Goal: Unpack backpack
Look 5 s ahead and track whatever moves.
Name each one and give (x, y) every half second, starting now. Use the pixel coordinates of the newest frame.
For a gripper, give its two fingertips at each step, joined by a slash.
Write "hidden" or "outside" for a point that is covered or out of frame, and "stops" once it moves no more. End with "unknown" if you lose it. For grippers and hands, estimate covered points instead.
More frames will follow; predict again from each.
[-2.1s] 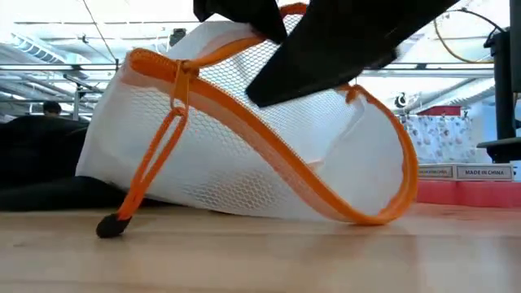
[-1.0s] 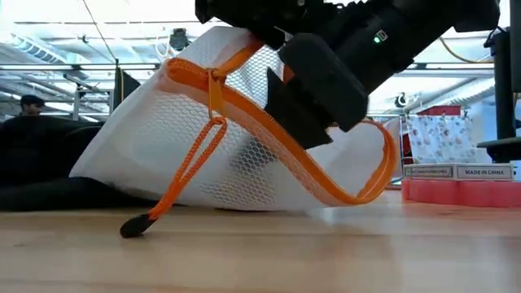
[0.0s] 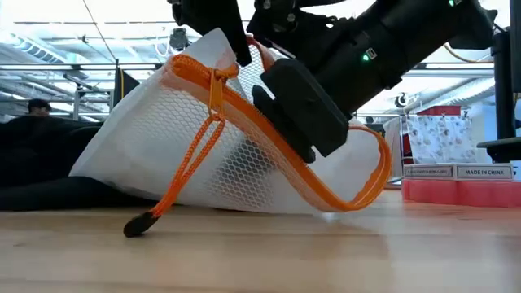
white mesh pouch with orange zipper: (230, 135) (228, 141) (216, 142) (208, 142) (228, 138) (226, 136) stops
small golden-brown toy muffin: (234, 189) (234, 190) (224, 187) (225, 164) (295, 79) (422, 61) (507, 77) (519, 117) hidden hidden (519, 173)
left gripper: (246, 64)/(237, 63) (234, 71)/(225, 69) (228, 73)/(219, 72) (222, 75)/(213, 73) (216, 77)/(208, 74) (218, 76)/(209, 73) (221, 75)/(212, 71) (224, 73)/(214, 70) (225, 73)/(215, 70) (228, 72)/(218, 69) (231, 71)/(221, 68)
right gripper: (228, 182)/(221, 171) (231, 193)/(223, 179) (218, 195)/(211, 181) (213, 175)/(208, 161) (277, 89)/(271, 79) (414, 68)/(404, 58) (506, 81)/(499, 72) (519, 136)/(519, 128) (519, 162)/(519, 155) (519, 169)/(519, 162) (519, 176)/(519, 170)

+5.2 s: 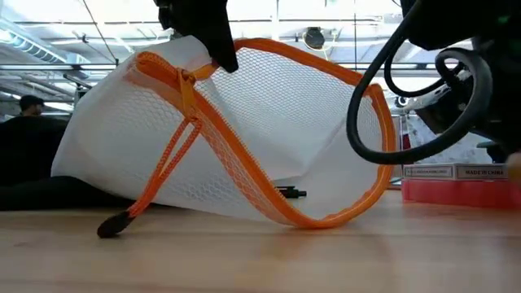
white mesh pouch with orange zipper: (226, 133) (226, 133) (226, 132) (221, 129) (196, 116) (175, 117) (171, 113) (172, 112) (172, 117) (162, 117) (153, 118)
small golden-brown toy muffin: (519, 173) (514, 189) (519, 190) stops
black pen: (250, 190) (250, 190) (250, 190) (250, 190) hidden hidden (240, 174) (241, 175) (244, 178) hidden hidden
left gripper: (232, 71)/(222, 68) (232, 72)/(222, 68) (231, 72)/(221, 68) (227, 66)/(218, 62) (212, 36)/(202, 31) (213, 26)/(203, 21) (219, 20)/(209, 16) (225, 19)/(215, 14) (232, 14)/(222, 9) stops
right gripper: (519, 179)/(519, 173) (516, 167)/(499, 164) (458, 84)/(440, 91) (299, 58)/(291, 49) (279, 139)/(274, 117) (226, 161)/(218, 141) (205, 172)/(197, 154) (201, 174)/(193, 157) (202, 161)/(192, 147) (192, 173)/(183, 158) (183, 185)/(174, 169)

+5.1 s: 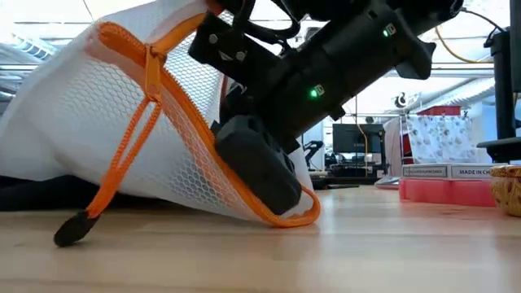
white mesh pouch with orange zipper: (151, 118) (151, 118) (159, 106) (187, 106) (195, 112) (195, 114) (189, 115) (181, 115) (182, 116) (188, 116) (192, 116)
purple wrapped snack bar: hidden hidden (167, 159) (238, 74) (345, 67) (422, 120) (443, 157) (450, 190) (455, 199) stops
black pen: hidden hidden (252, 173) hidden (240, 201) hidden hidden (213, 205) (216, 206) (232, 206) hidden
left gripper: (228, 16)/(218, 11) (233, 14)/(223, 9) (236, 7)/(226, 2) (237, 8)/(227, 4) (224, 20)/(214, 15) (212, 31)/(203, 26) (210, 33)/(200, 28) (209, 33)/(200, 28) (213, 31)/(203, 25) (221, 28)/(211, 23) (227, 27)/(218, 21)
right gripper: (181, 187)/(173, 171) (183, 183)/(177, 173) (208, 153)/(203, 143) (306, 70)/(302, 60) (430, 45)/(424, 37) (477, 88)/(470, 79) (493, 98)/(482, 92) (501, 99)/(485, 97) (462, 71)/(446, 77) (336, 54)/(326, 52) (282, 99)/(274, 88)

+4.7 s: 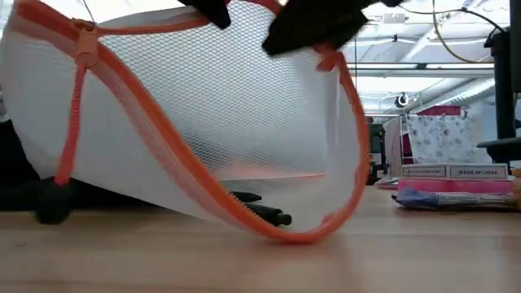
white mesh pouch with orange zipper: (191, 116) (193, 116) (193, 116) (187, 117) (182, 119) (179, 120) (177, 120) (179, 118) (183, 114) stops
black pen: (241, 207) hidden hidden hidden hidden hidden (266, 192) (277, 193) (301, 203) (307, 205) (312, 198)
left gripper: (225, 28)/(215, 22) (229, 26)/(219, 21) (233, 24)/(223, 20) (235, 24)/(225, 20) (236, 24)/(226, 20) (237, 24)/(227, 19) (237, 23)/(227, 18) (237, 20)/(227, 15) stops
right gripper: (272, 55)/(265, 45) (288, 129)/(280, 118) (299, 190)/(290, 178) (285, 198)/(277, 187) (272, 205)/(264, 196) (266, 210)/(258, 201) (272, 212)/(263, 199) (297, 214)/(282, 205) (308, 218)/(298, 206) (317, 215)/(310, 205) (332, 203)/(327, 195)

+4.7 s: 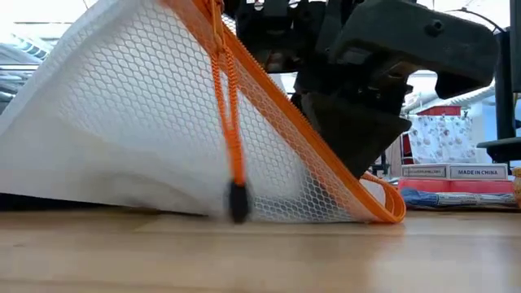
white mesh pouch with orange zipper: (181, 114) (184, 114) (197, 114) (194, 112) (183, 111) (183, 111) (184, 111) (184, 111) (185, 111) (188, 111) (191, 111)
black pen: (309, 205) (314, 194) (389, 107) (517, 60) (519, 55) (490, 129) (464, 136) (466, 150) (472, 158) (469, 159) (466, 160)
left gripper: (234, 16)/(225, 11) (234, 20)/(225, 15) (232, 23)/(222, 18) (225, 28)/(215, 23) (221, 25)/(212, 20) (224, 25)/(214, 20) (226, 27)/(216, 22) (226, 26)/(217, 21) (228, 26)/(218, 21) (230, 26)/(220, 22) (232, 27)/(223, 22)
right gripper: (321, 213)/(314, 205) (340, 196)/(335, 189) (430, 112)/(422, 104) (519, 63)/(519, 55) (519, 59)/(519, 51) (517, 138)/(509, 131) (469, 142)/(462, 134) (473, 155)/(467, 148) (479, 162)/(471, 155) outside outside

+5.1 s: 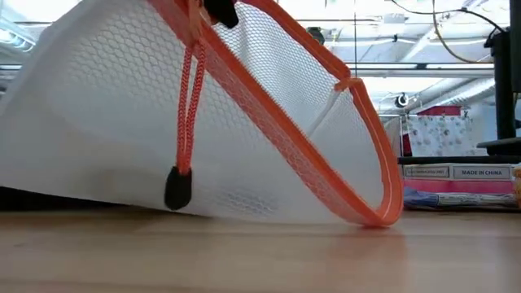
white mesh pouch with orange zipper: (192, 111) (192, 111) (190, 111) (187, 110) (187, 118) (182, 121) (175, 121) (163, 125) (156, 128) (163, 126) (162, 108)
left gripper: (233, 27)/(223, 22) (233, 27)/(223, 22) (233, 28)/(224, 23) (234, 29)/(224, 25) (233, 29)/(223, 25) (231, 27)/(222, 23) (231, 24)/(221, 20) (228, 31)/(218, 27) (227, 31)/(217, 27) (227, 28)/(217, 24) (220, 22)/(210, 18)
right gripper: outside (314, 47)/(306, 40) (240, 105)/(233, 95) (254, 150)/(246, 138) (264, 170)/(256, 157) (255, 169)/(247, 156) (240, 167)/(232, 155) (229, 191)/(221, 177) (242, 201)/(234, 187) (269, 188)/(262, 176) (282, 137)/(275, 128)

